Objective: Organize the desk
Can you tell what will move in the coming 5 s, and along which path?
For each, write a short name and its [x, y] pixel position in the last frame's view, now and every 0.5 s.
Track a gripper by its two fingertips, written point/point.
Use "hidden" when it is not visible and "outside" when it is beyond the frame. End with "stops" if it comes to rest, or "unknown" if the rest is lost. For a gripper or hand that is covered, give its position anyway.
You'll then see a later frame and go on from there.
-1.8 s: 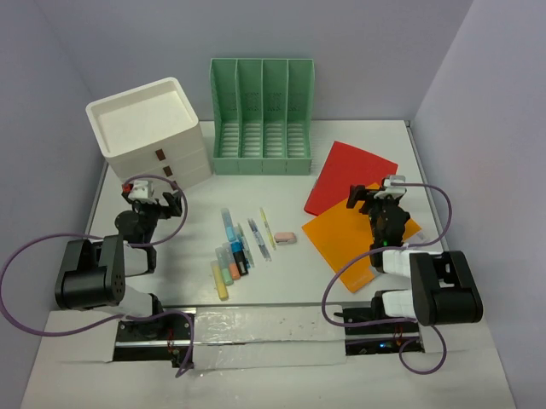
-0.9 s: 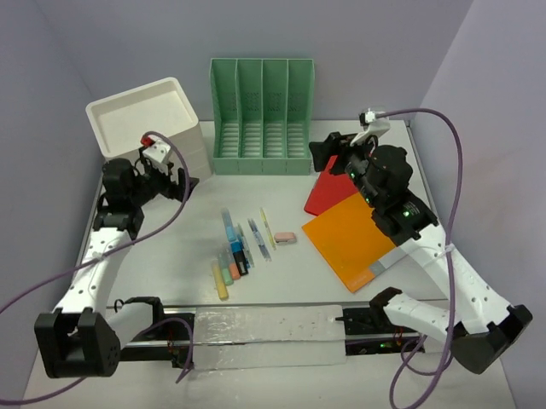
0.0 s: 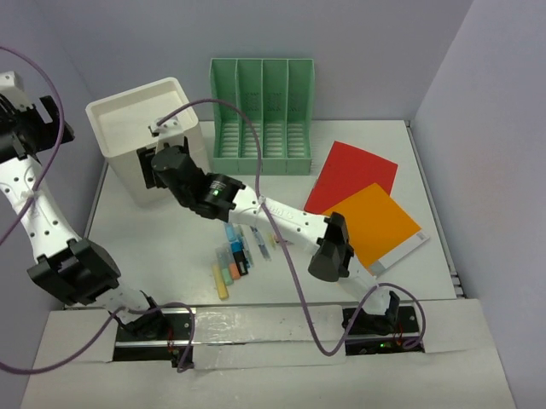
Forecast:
white drawer cabinet: [150, 141] [150, 141] [150, 141] [149, 142] [147, 144] [147, 149] [147, 153] stops
white top drawer: [153, 139] [153, 139] [153, 139] [151, 140] [149, 143] [150, 149] [150, 154] [150, 154] [156, 167] [166, 187] [166, 187]
white middle drawer: [160, 158] [160, 158] [160, 158] [158, 159] [155, 162] [156, 167] [157, 172] [157, 172] [157, 172] hidden hidden
robot's left gripper: [37, 138]/[70, 128] [66, 136]/[94, 128] [84, 144]/[109, 137] [99, 140]/[104, 138] [99, 141]/[100, 140] [99, 155]/[100, 154] stops
robot's right gripper: [146, 164]/[169, 157] [145, 160]/[165, 155] [154, 157]/[170, 154] [155, 151]/[168, 149] [154, 161]/[167, 159] [156, 170]/[172, 165] [148, 175]/[164, 169] [158, 168]/[158, 168] [161, 176]/[161, 176] [172, 209]/[176, 207] [216, 192]/[243, 173]

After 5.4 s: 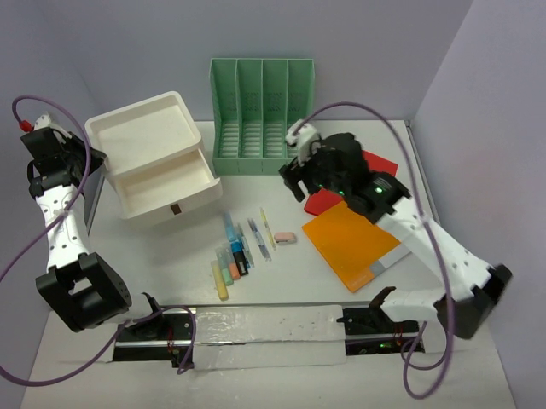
white top drawer: [166, 187] [166, 187] [166, 187] [166, 187] [166, 188] [166, 190] [166, 190] [166, 191] [164, 186] [162, 180] [159, 173]
small pink stapler: [285, 238] [285, 238] [285, 238] [284, 237] [282, 235] hidden hidden hidden hidden hidden [159, 176]
robot's right gripper: [286, 182]/[305, 162] [281, 230]/[288, 203] [280, 237]/[285, 212] [283, 253]/[286, 232] [281, 229]/[282, 223] [222, 128]/[228, 120] [151, 188]/[154, 180] [146, 193]/[154, 175] [165, 207]/[177, 194] [174, 225]/[186, 220] [164, 191]/[176, 190]

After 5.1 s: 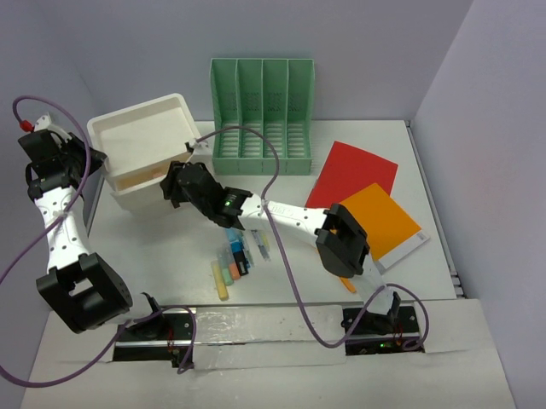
white top drawer: [159, 172] [155, 161] stops
white middle drawer: [160, 175] [160, 175] [160, 175] [160, 175] [160, 175] [164, 185] [170, 202] stops
robot's right gripper: [162, 183]/[174, 182] [157, 172]/[169, 172] [154, 193]/[168, 190] [161, 191]/[173, 189] [165, 190]/[168, 189] [169, 198]/[169, 198] [172, 225]/[178, 223] [205, 198]/[225, 192] [261, 223]/[272, 217] [254, 224]/[263, 218] [259, 225]/[267, 219]

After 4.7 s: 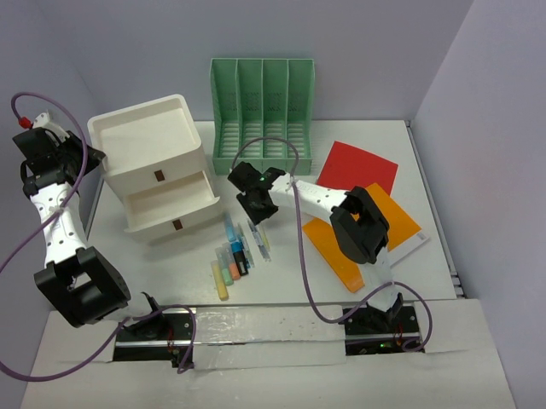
thin yellow pen: [262, 230] [262, 230] [270, 227] [278, 224] hidden hidden hidden hidden hidden hidden hidden
robot's left gripper: [101, 155]/[103, 154] [101, 154]/[103, 153] [101, 154]/[103, 153] [99, 154]/[103, 152] [88, 127]/[96, 122] [63, 131]/[72, 124] [73, 131]/[81, 125] [66, 83]/[76, 80] [109, 132]/[125, 133] [106, 170]/[124, 172] [107, 173]/[125, 174]
robot's right gripper: [258, 223]/[267, 217] [258, 225]/[266, 219] [264, 226]/[267, 224] [278, 218]/[279, 217] [209, 114]/[210, 113] [164, 180]/[164, 179] [163, 196]/[165, 180] [243, 154]/[263, 139] [258, 225]/[274, 213] [258, 235]/[271, 224] [259, 236]/[271, 224]

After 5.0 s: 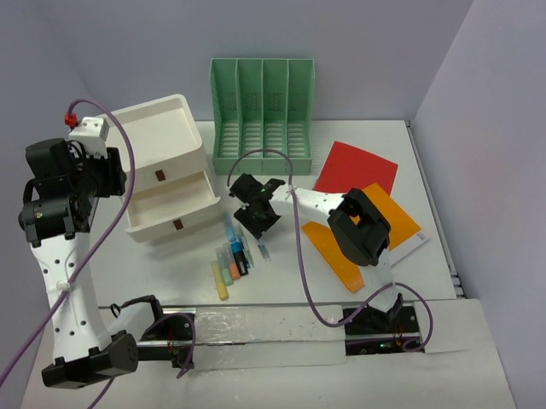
blue and clear pen: [260, 239] [272, 236] hidden hidden hidden hidden [169, 209] hidden hidden hidden hidden
robot's left gripper: [107, 173]/[125, 174] [106, 175]/[124, 175] [104, 177]/[124, 178] [86, 165]/[106, 164] [74, 171]/[94, 167] [84, 153]/[97, 152] [221, 135]/[232, 149] [253, 218]/[250, 232] [263, 232]/[257, 241] [260, 234]/[253, 242] [256, 237]/[254, 239]
robot's right gripper: [259, 236]/[271, 224] [264, 233]/[270, 227] [282, 218]/[283, 218] [161, 144]/[161, 144] [150, 189]/[152, 181] [165, 194]/[174, 175] [306, 187]/[325, 184] [307, 205]/[323, 203] [306, 209]/[322, 208] [306, 213]/[322, 211] [307, 216]/[323, 215]

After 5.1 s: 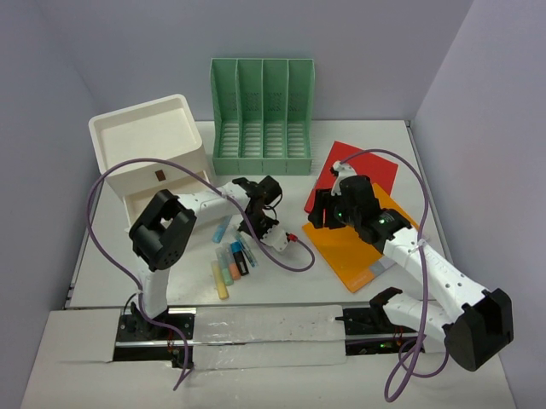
dark and clear pen: [254, 236] hidden hidden hidden hidden hidden hidden [173, 183] [174, 190] [175, 194] [177, 198]
green and clear pen: [246, 245] [246, 245] [246, 245] [246, 245] [246, 245] [246, 245] [246, 245] [246, 245] [247, 245] [252, 241] [257, 238]
robot's left gripper: [255, 236]/[255, 236] [273, 211]/[273, 211] [266, 155]/[266, 155] [189, 188]/[189, 188] [170, 199]/[176, 206] [168, 185]/[182, 197] [122, 152]/[151, 160] [87, 167]/[119, 166] stops
robot's right gripper: [309, 217]/[325, 215] [317, 211]/[335, 210] [340, 189]/[358, 190] [282, 194]/[300, 190] [236, 237]/[249, 223] [240, 243]/[254, 230] [243, 244]/[258, 233] [241, 243]/[255, 234] [242, 248]/[255, 239] [248, 243]/[259, 236] [252, 229]/[263, 224]

